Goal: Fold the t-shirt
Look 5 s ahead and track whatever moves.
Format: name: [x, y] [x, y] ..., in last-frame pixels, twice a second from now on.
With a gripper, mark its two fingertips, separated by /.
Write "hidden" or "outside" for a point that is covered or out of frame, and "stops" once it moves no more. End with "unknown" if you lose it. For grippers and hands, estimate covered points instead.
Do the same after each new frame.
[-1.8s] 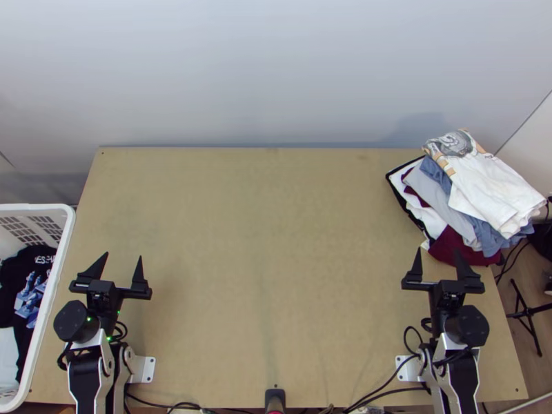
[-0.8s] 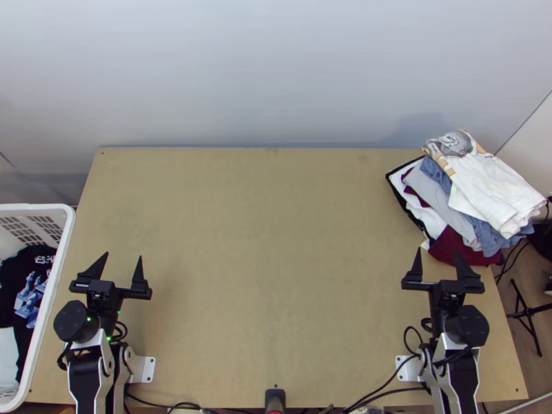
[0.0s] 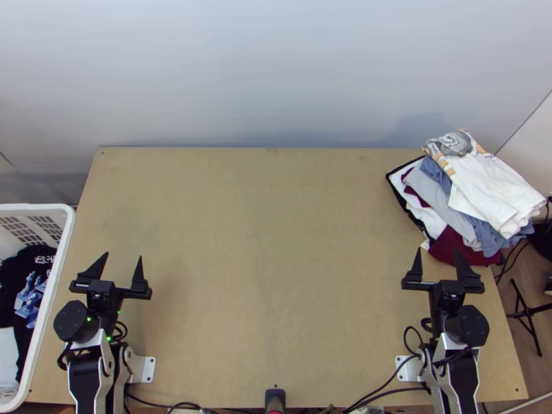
robot's left gripper: [114, 255]/[147, 260] [117, 255]/[151, 261] [118, 255]/[151, 261] [124, 255]/[156, 260] [130, 247]/[162, 257] [115, 223]/[148, 230] [15, 200]/[48, 199] outside/[10, 245] outside/[22, 278] outside/[22, 301] [1, 316]/[26, 313]
robot's right gripper: [416, 247]/[455, 248] [416, 247]/[455, 248] [410, 248]/[448, 247] [402, 249]/[438, 246] [403, 250]/[439, 245] [414, 230]/[454, 226] [419, 164]/[465, 160] [393, 132]/[438, 122] [384, 144]/[428, 132] [381, 149]/[424, 135] [376, 151]/[419, 137]

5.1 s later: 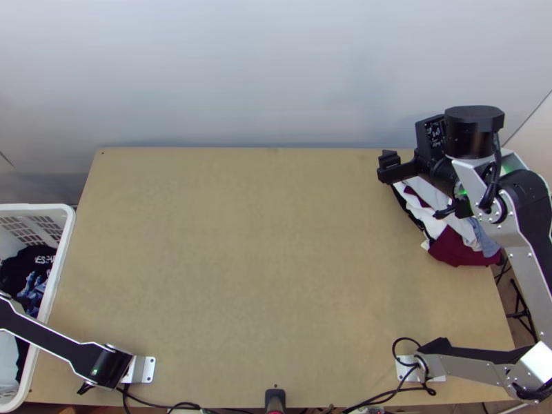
black t-shirt with chess print: [24, 298] [24, 298] [24, 298] [23, 295] [21, 271] [95, 270] [189, 275] [282, 280] [301, 281] stops
robot's left gripper: [2, 317]/[27, 314] [12, 321]/[31, 319] [23, 322]/[32, 321] [28, 318]/[28, 318] outside [24, 146]/[24, 146] [168, 200]/[183, 215] [158, 244]/[180, 261] [149, 260]/[172, 277] [145, 262]/[170, 278] [143, 264]/[168, 279]
robot's right gripper: [376, 151]/[419, 137] [375, 153]/[417, 138] [372, 154]/[414, 138] [371, 156]/[413, 140] [380, 152]/[422, 138] [406, 186]/[447, 178] [424, 229]/[464, 225] [398, 257]/[432, 247] [367, 306]/[389, 289] [360, 327]/[375, 311] [350, 319]/[365, 303]

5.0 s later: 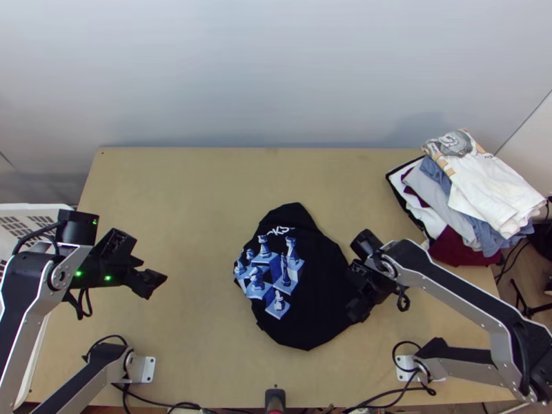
black t-shirt with chess print: [301, 281] [301, 281] [301, 281] [301, 281] [303, 278] [315, 261] [327, 245] [336, 238] [343, 247] [349, 257] [350, 261]
robot's left gripper: [143, 264]/[168, 279] [143, 268]/[167, 285] [138, 270]/[163, 287] [137, 271]/[162, 288] [137, 274]/[162, 291] [137, 276]/[163, 292] [143, 268]/[167, 283] [162, 247]/[185, 264] [220, 230]/[238, 250] [259, 239]/[276, 259] [270, 252]/[282, 266]
robot's right gripper: [350, 319]/[365, 303] [353, 311]/[360, 303] [355, 301]/[359, 294] [357, 326]/[373, 303] [353, 319]/[357, 312] [333, 277]/[333, 276] [334, 144]/[334, 144] [401, 204]/[402, 203] [455, 252]/[456, 252] [460, 264]/[461, 264] [455, 263]/[455, 263]

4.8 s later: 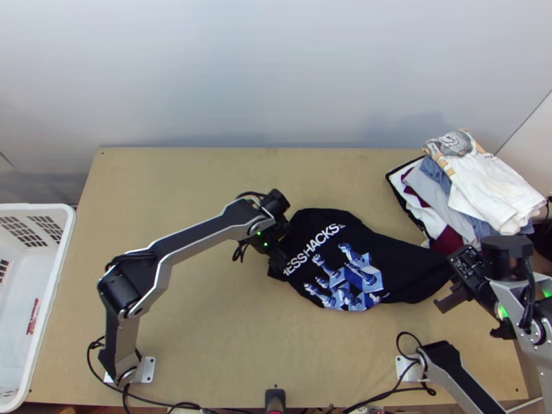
black t-shirt with chess print: [353, 262] [347, 259] [341, 255] [307, 232] [254, 196] [258, 232] [260, 264] stops
robot's left gripper: [268, 249]/[282, 266] [275, 258]/[277, 261] [265, 242]/[265, 242] [199, 179]/[199, 179] [119, 158]/[120, 158] [174, 243]/[174, 243] [175, 265]/[189, 277] [181, 240]/[196, 254] [186, 258]/[197, 281] [188, 265]/[197, 287] [197, 250]/[206, 270]
robot's right gripper: [456, 265]/[457, 264] [452, 263]/[453, 263] [439, 261]/[439, 260] [408, 199]/[409, 198] [396, 185]/[397, 185] [356, 277]/[357, 276] [351, 328]/[354, 313] [359, 332]/[369, 301] [365, 319]/[381, 292] [365, 307]/[383, 284] [364, 304]/[383, 282]

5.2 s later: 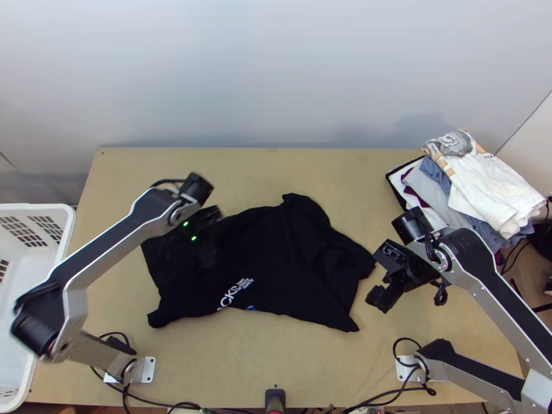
black t-shirt with chess print: [258, 264] [258, 264] [258, 264] [258, 262] [256, 260] [254, 258] [253, 258] [252, 258] [244, 250] [224, 231] [210, 184]
robot's left gripper: [208, 240]/[218, 259] [236, 235]/[247, 251] [239, 237]/[247, 247] [246, 232]/[246, 232] [228, 223]/[228, 223] [214, 223]/[214, 223] [207, 227]/[207, 227] [200, 225]/[200, 225] [193, 226]/[193, 226] [162, 194]/[162, 194] [62, 125]/[62, 125]
robot's right gripper: [364, 304]/[382, 281] [365, 303]/[385, 281] [366, 303]/[386, 282] [366, 304]/[386, 284] [361, 277]/[383, 261] [337, 264]/[355, 245] [319, 265]/[334, 245] [321, 263]/[329, 252] [328, 261]/[328, 260] [344, 219]/[344, 219] [405, 125]/[406, 125]

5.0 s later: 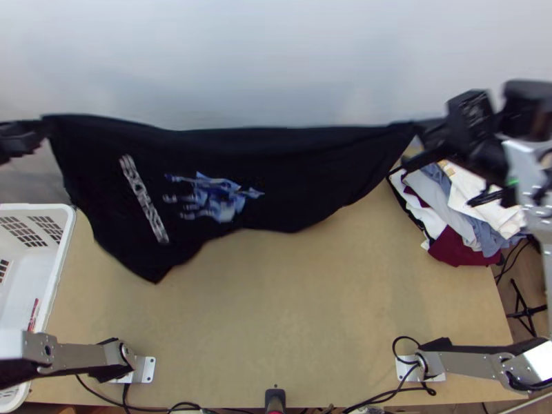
black t-shirt with chess print: [210, 184] [251, 194] [264, 224] [260, 269] [263, 259] [261, 259] [260, 258] [259, 265] [259, 270] stops
robot's left gripper: [62, 125]/[62, 125] [8, 110]/[8, 110] outside [51, 159]/[51, 159] [150, 172]/[150, 172] [162, 159]/[162, 159] [168, 180]/[168, 180] [151, 202]/[151, 202] [152, 218]/[152, 218] [162, 249]/[162, 249] [143, 257]/[158, 262]
robot's right gripper: [405, 125]/[406, 125] [488, 96]/[488, 96] outside [468, 146]/[468, 146] [393, 159]/[394, 159] [374, 143]/[374, 143] [359, 169]/[359, 169] [370, 198]/[370, 198] [375, 220]/[375, 220] [371, 228]/[371, 228] [368, 237]/[375, 234]

